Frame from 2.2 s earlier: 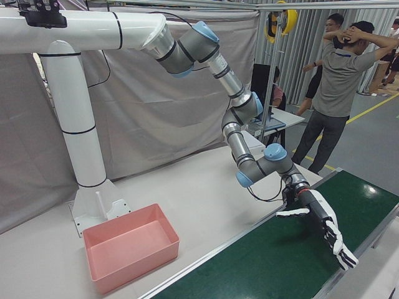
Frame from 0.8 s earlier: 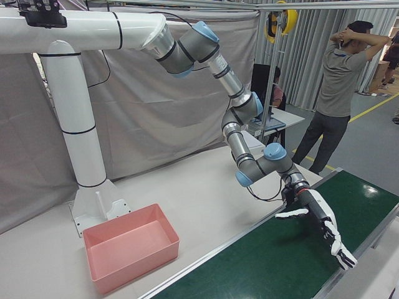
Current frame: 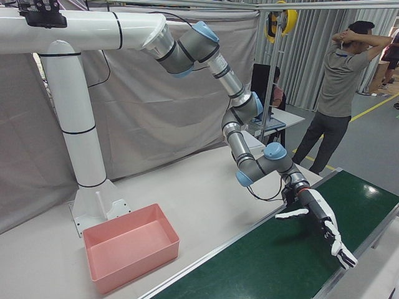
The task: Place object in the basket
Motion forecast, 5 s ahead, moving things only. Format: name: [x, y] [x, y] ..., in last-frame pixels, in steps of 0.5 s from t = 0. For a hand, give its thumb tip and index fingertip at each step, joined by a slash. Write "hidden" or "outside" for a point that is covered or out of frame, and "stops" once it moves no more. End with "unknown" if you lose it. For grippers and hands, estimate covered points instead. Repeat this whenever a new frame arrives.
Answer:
five-fingered robot hand: [276, 217]/[333, 254] [277, 215]/[334, 252] [277, 213]/[334, 250] [277, 212]/[334, 248] [276, 210]/[333, 245] [276, 208]/[332, 243] [276, 208]/[333, 243] [276, 208]/[333, 243] [276, 207]/[334, 242] [277, 206]/[335, 241] [278, 206]/[336, 240]

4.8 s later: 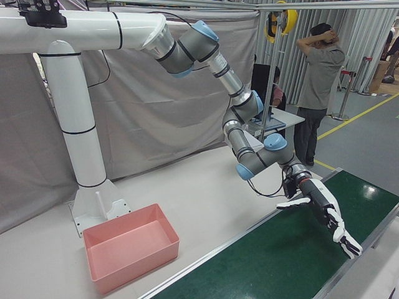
white paper cup: hidden hidden hidden hidden hidden hidden [205, 298] [210, 296] [219, 294] [228, 291] [236, 286]
five-fingered robot hand: [277, 206]/[335, 240] [278, 205]/[336, 239] [278, 205]/[337, 238] [279, 204]/[337, 237] [278, 204]/[335, 237] [276, 204]/[334, 237] [275, 204]/[332, 237] [272, 207]/[327, 241] [266, 212]/[319, 250] [261, 218]/[311, 258] [262, 220]/[314, 260]

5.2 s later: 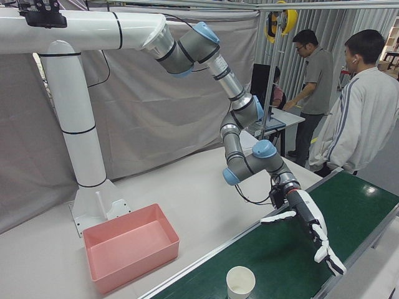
white paper cup: [240, 284] [248, 279] [255, 274] [262, 269] [269, 263] [275, 258] [277, 251] [273, 244] [269, 236] [234, 222] [175, 208]
five-fingered robot hand: [262, 221]/[316, 260] [261, 226]/[314, 266] [260, 231]/[313, 271] [259, 234]/[310, 274] [257, 235]/[305, 275] [255, 236]/[301, 275] [253, 235]/[295, 269] [250, 231]/[286, 255] [247, 227]/[277, 242] [214, 215]/[237, 227] [158, 199]/[171, 214]

